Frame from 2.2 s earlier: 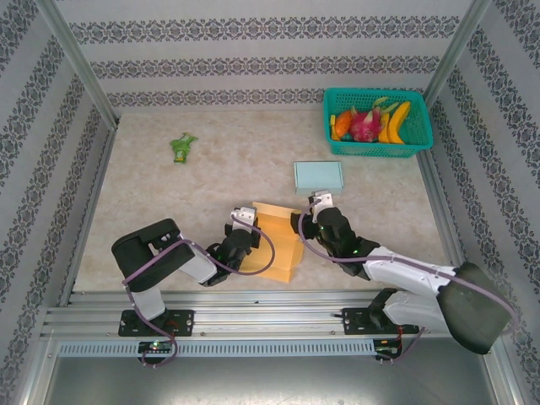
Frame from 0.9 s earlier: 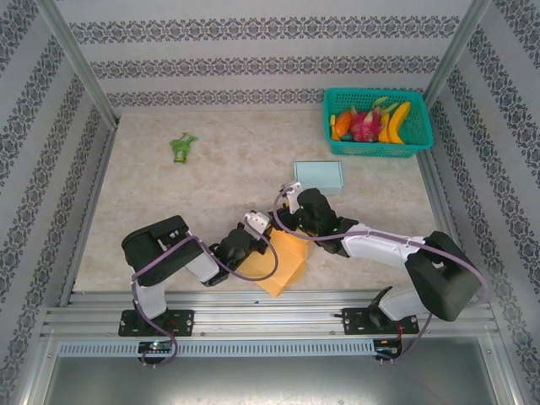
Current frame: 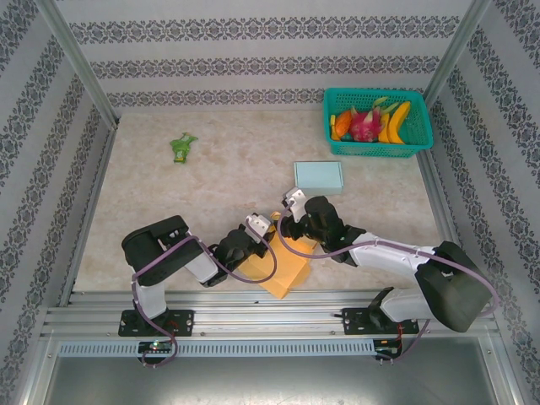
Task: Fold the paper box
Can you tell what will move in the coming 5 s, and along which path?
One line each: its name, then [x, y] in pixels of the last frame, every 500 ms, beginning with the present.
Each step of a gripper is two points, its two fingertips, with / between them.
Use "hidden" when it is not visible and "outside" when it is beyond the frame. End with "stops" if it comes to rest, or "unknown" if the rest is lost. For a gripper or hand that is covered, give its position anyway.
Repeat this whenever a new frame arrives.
orange paper box: [278, 255] [277, 252] [277, 240] [277, 229] [277, 232] [277, 235] [277, 235] [277, 235] [277, 235] [277, 235] [279, 240]
robot's left gripper: [269, 223]/[273, 226] [271, 225]/[272, 226] [267, 212]/[268, 212] [263, 199]/[264, 200] [265, 213]/[266, 214] [268, 207]/[271, 216] [270, 183]/[278, 196] [219, 195]/[249, 196] [230, 216]/[257, 212] [243, 224]/[269, 219] [259, 215]/[265, 216]
robot's right gripper: [276, 218]/[288, 209] [280, 216]/[293, 207] [317, 212]/[333, 208] [345, 211]/[362, 210] [345, 219]/[362, 217] [347, 219]/[364, 218] [347, 219]/[364, 218] [344, 220]/[362, 218] [339, 221]/[357, 219] [337, 221]/[355, 219] [326, 221]/[345, 217]

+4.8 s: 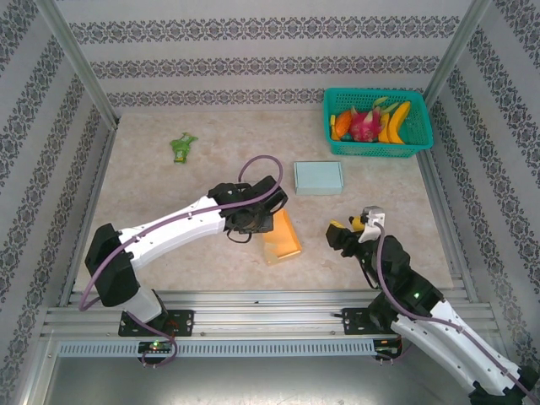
orange paper box: [277, 235] [279, 240] [279, 240] [281, 233] [281, 220] [275, 221] [278, 223] [281, 225] [279, 230] [278, 227] [273, 222]
robot's left gripper: [254, 224]/[264, 223] [271, 201]/[271, 201] [251, 207]/[274, 218] [263, 222]/[264, 223] [266, 195]/[267, 196] [262, 207]/[262, 208] [266, 208]/[266, 209] [269, 213]/[269, 214] [271, 217]/[271, 218] [270, 197]/[274, 212] [176, 188]/[203, 182]
robot's right gripper: [331, 222]/[349, 219] [324, 222]/[343, 217] [322, 222]/[341, 217] [321, 221]/[340, 217] [314, 208]/[338, 195] [314, 194]/[330, 172] [305, 212]/[309, 194] [297, 217]/[298, 203] [297, 217]/[297, 217] [298, 210]/[298, 210] [295, 205]/[295, 205]

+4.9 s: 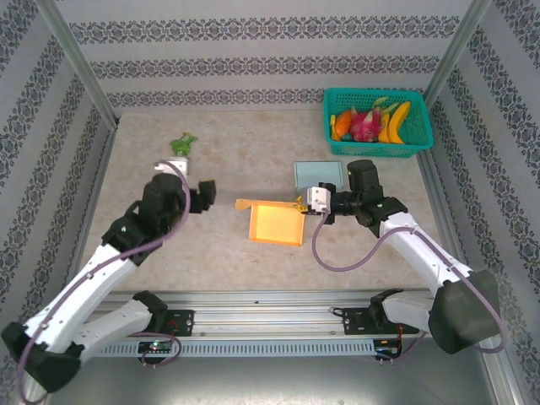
orange paper box: [275, 222] [263, 224] [260, 225] [258, 225] [257, 224] [258, 227] [260, 227] [262, 230] [266, 234] [269, 240] [271, 245]
robot's left gripper: [182, 181]/[211, 183] [196, 207]/[217, 190] [212, 216]/[231, 196] [227, 218]/[247, 202] [231, 215]/[248, 202] [210, 205]/[235, 198] [224, 207]/[248, 201] [236, 214]/[256, 206] [243, 224]/[259, 218] [243, 229]/[260, 224] [245, 232]/[262, 228]
robot's right gripper: [296, 205]/[296, 205] [284, 207]/[284, 207] [279, 208]/[279, 208] [277, 210]/[277, 210] [278, 212]/[278, 212] [279, 211]/[279, 211] [279, 212]/[279, 212] [280, 213]/[280, 213] [285, 226]/[284, 218] [298, 235]/[297, 215] [308, 219]/[315, 200]

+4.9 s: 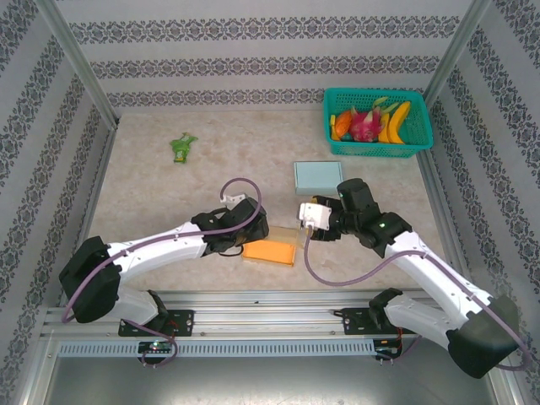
orange paper box: [271, 245] [272, 244] [270, 245] [266, 246] [263, 246] stops
robot's left gripper: [245, 230]/[262, 226] [242, 237]/[260, 233] [241, 239]/[260, 235] [234, 244]/[253, 240] [229, 244]/[248, 240] [219, 246]/[244, 237] [218, 251]/[246, 236] [223, 255]/[250, 240] [229, 259]/[254, 243] stops
robot's right gripper: [307, 229]/[310, 208] [306, 216]/[322, 212] [289, 234]/[306, 231] [287, 233]/[304, 230] [286, 234]/[303, 231] [282, 234]/[299, 232] stops

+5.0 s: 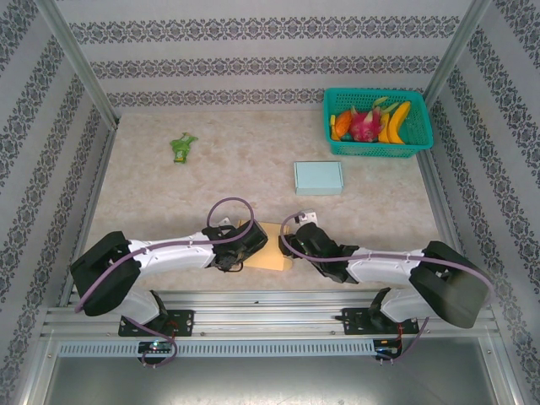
robot's right gripper: [283, 237]/[300, 234] [284, 241]/[299, 237] [286, 263]/[299, 258] [280, 266]/[293, 261] [275, 267]/[287, 262] [274, 264]/[288, 259] [273, 264]/[285, 260] stops

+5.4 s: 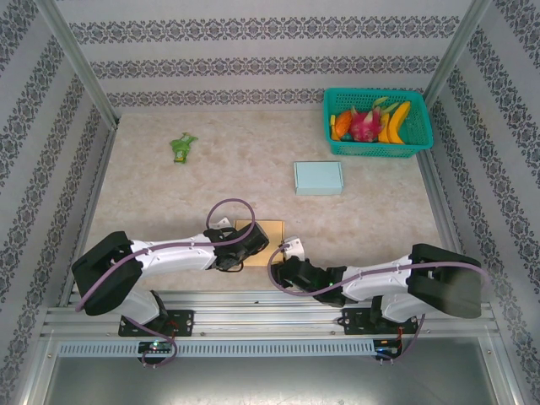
orange paper box: [259, 242] [259, 241] [258, 240] [259, 238] [259, 237] [259, 236] [257, 233] [256, 231] stops
robot's left gripper: [230, 257]/[253, 241] [231, 256]/[253, 241] [232, 254]/[253, 239] [234, 254]/[254, 238] [234, 252]/[254, 237] [233, 252]/[253, 236] [233, 251]/[252, 235] [232, 249]/[252, 233] stops
robot's right gripper: [272, 265]/[284, 260] [272, 263]/[283, 258] [273, 261]/[284, 256] [274, 258]/[286, 252] [272, 258]/[286, 250] [269, 256]/[286, 247] [267, 249]/[284, 241] [268, 245]/[282, 238] [269, 241]/[281, 237] [268, 243]/[282, 238] [271, 244]/[282, 241]

